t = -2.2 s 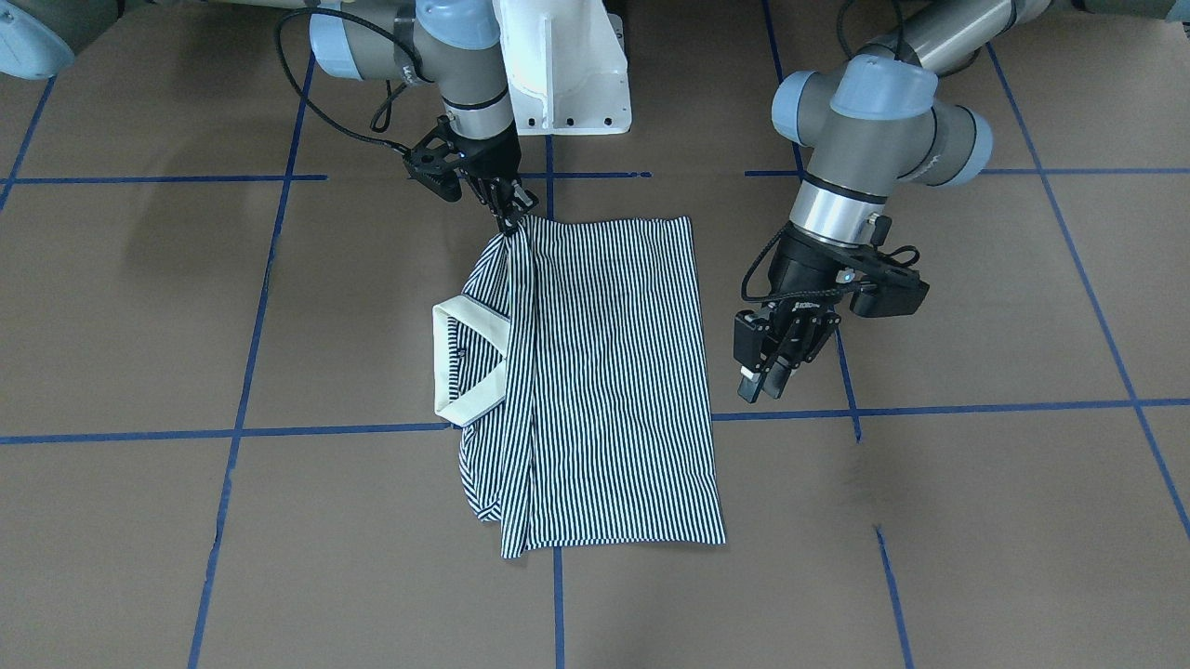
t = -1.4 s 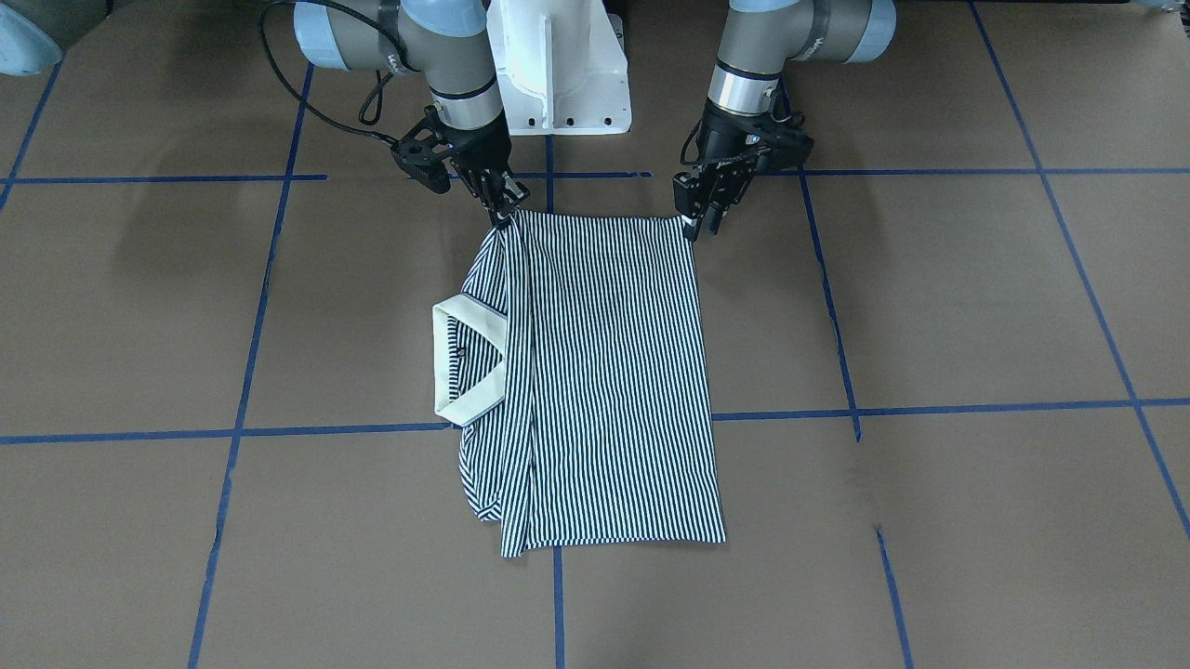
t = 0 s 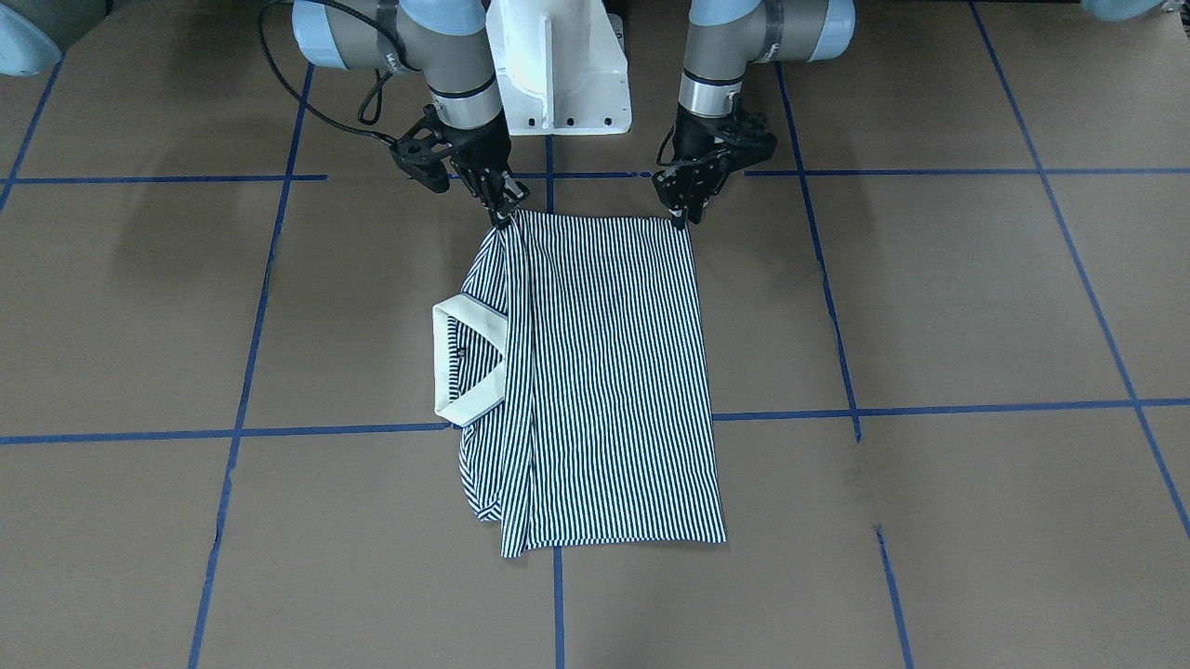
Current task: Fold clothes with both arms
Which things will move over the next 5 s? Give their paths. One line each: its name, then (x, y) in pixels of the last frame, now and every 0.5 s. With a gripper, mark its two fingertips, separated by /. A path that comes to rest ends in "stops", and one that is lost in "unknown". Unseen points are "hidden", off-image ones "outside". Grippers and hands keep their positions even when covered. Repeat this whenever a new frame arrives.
striped shirt with white collar: (586, 381) (586, 381) (582, 371) (570, 343) (558, 315) (558, 339) (559, 372) (560, 395) stops
robot's left gripper: (690, 226)/(678, 231) (694, 223)/(678, 229) (676, 222)/(675, 223) (667, 212)/(667, 212) (667, 156)/(667, 156) (682, 224)/(681, 224) (702, 327)/(701, 327) (713, 435)/(703, 437) (750, 439)/(686, 451) (910, 427)/(830, 420) outside/(1172, 398)
robot's right gripper: (505, 227)/(503, 226) (505, 225)/(503, 224) (504, 226)/(502, 224) (498, 220)/(497, 219) (462, 164)/(461, 163) (451, 235)/(449, 233) (467, 347)/(465, 345) (479, 475)/(467, 467) (468, 520)/(408, 484) (275, 507)/(206, 482) outside

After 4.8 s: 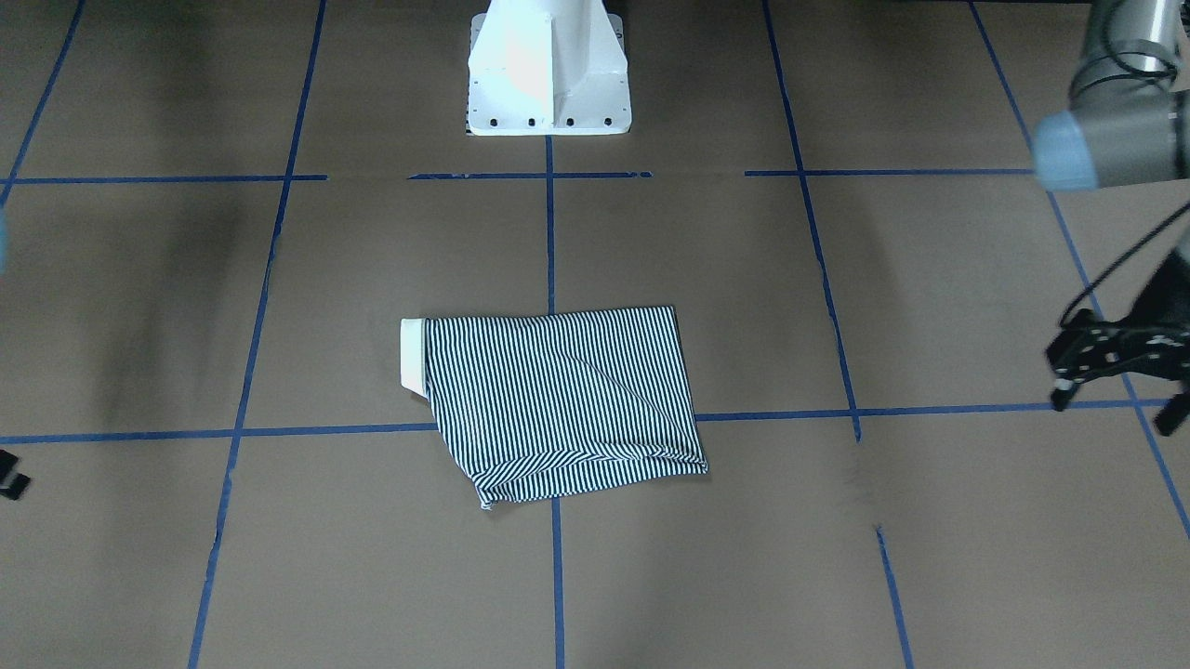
robot's left gripper: (1153, 431)/(1057, 408) outside outside outside outside outside outside outside outside outside/(1184, 223) outside
robot's right gripper: (24, 492)/outside outside outside outside outside outside outside outside outside outside outside

